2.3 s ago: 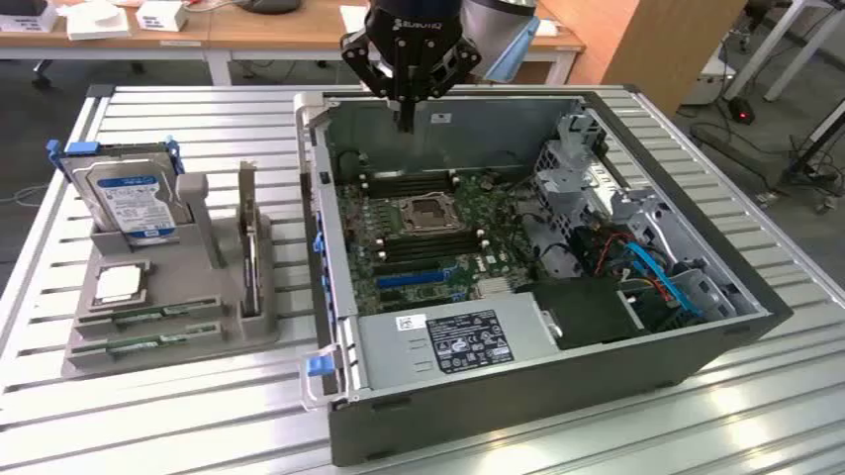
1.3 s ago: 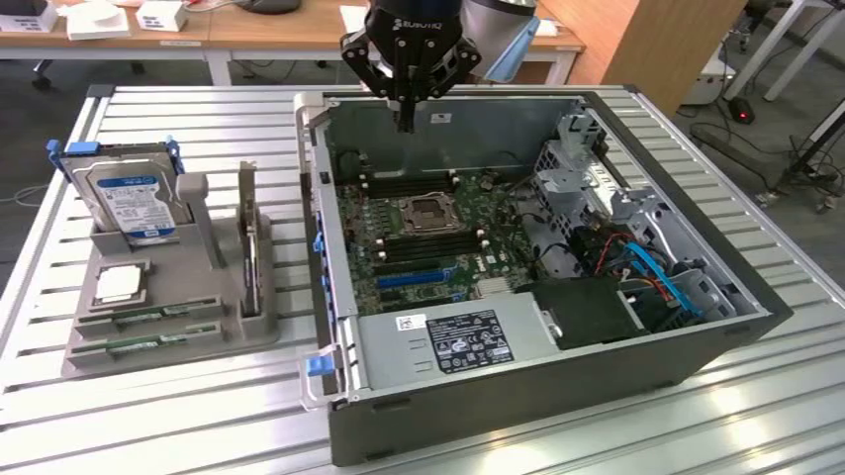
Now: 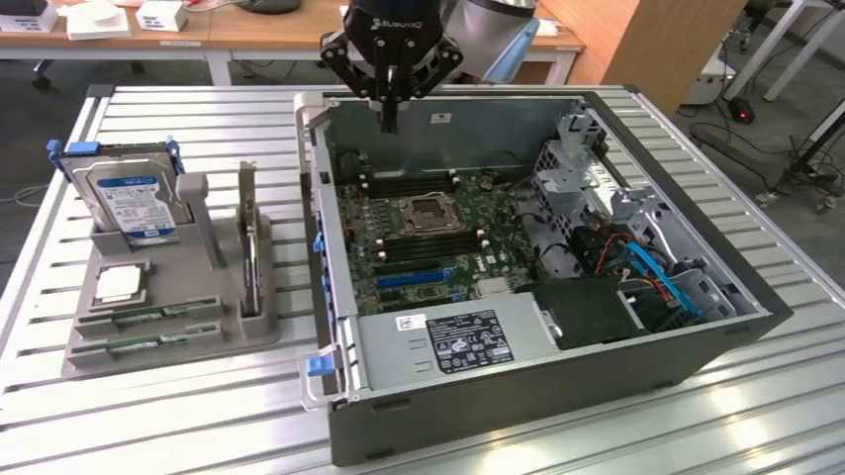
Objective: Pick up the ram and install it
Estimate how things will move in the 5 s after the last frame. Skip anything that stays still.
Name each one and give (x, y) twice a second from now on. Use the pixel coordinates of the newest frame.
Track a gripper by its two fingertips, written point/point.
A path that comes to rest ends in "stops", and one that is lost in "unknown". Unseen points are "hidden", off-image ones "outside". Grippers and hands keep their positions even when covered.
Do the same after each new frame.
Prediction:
gripper: (387, 128)/(387, 128) (376, 128)/(376, 128) (366, 128)/(366, 128) (357, 129)/(357, 129) (347, 129)/(347, 129) (337, 129)/(337, 129) (326, 130)/(326, 130) (315, 130)/(315, 130) (304, 131)/(304, 131) (292, 131)/(292, 131) (280, 131)/(280, 131)

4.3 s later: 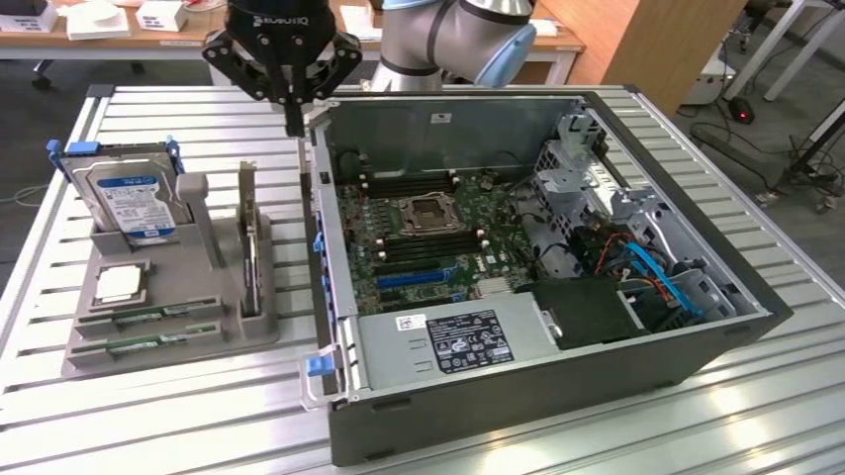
gripper: (297, 131)/(297, 131) (285, 131)/(285, 131) (273, 132)/(273, 132) (261, 132)/(261, 132) (248, 133)/(248, 133) (234, 133)/(234, 133) (225, 133)/(225, 133) (205, 134)/(205, 134) (181, 135)/(181, 135) (155, 137)/(155, 137) (148, 137)/(148, 137)

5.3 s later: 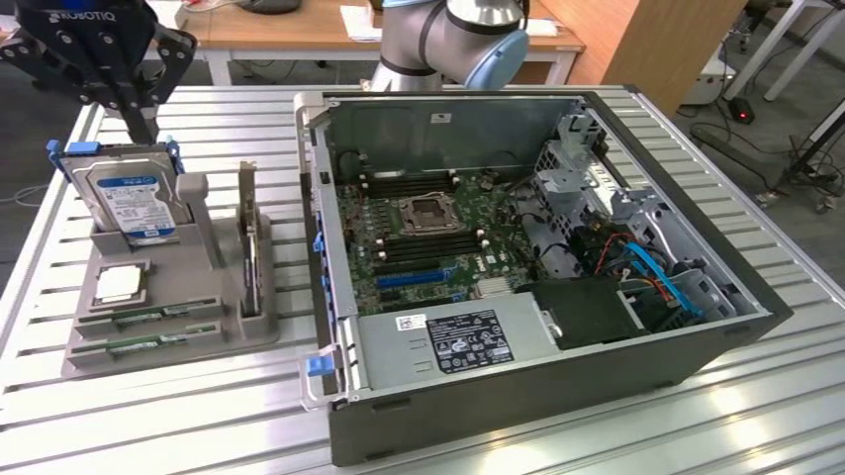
gripper: (148, 137)/(148, 137) (146, 137)/(146, 137) (143, 137)/(143, 137) (141, 137)/(141, 137) (140, 138)/(140, 138) (138, 140)/(138, 140) (137, 140)/(137, 140) (137, 143)/(137, 143) (136, 147)/(136, 147) (135, 151)/(135, 151) (133, 158)/(133, 158)

